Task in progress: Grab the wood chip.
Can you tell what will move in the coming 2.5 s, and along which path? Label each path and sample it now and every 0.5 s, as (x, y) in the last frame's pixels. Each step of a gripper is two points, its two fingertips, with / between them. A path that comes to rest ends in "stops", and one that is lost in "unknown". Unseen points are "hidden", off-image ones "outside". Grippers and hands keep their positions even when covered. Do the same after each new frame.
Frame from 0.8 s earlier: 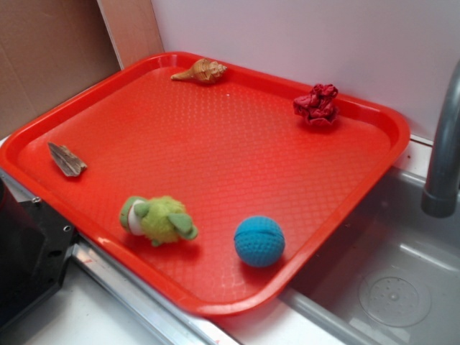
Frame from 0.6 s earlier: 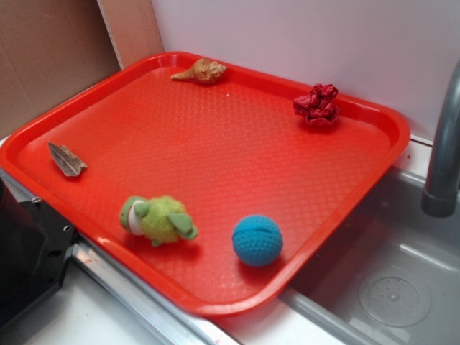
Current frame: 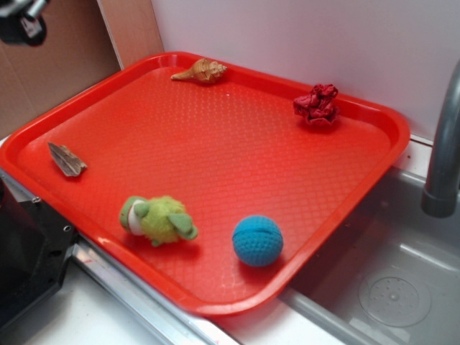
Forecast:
brown wood chip: (68, 160) (68, 160) (72, 159) (73, 160) (49, 165) (19, 96)
robot's right gripper: outside/(24, 39) outside/(52, 100) (45, 154)/(97, 146) (65, 166)/(105, 159) (44, 158)/(70, 155) (20, 58)/(42, 56)

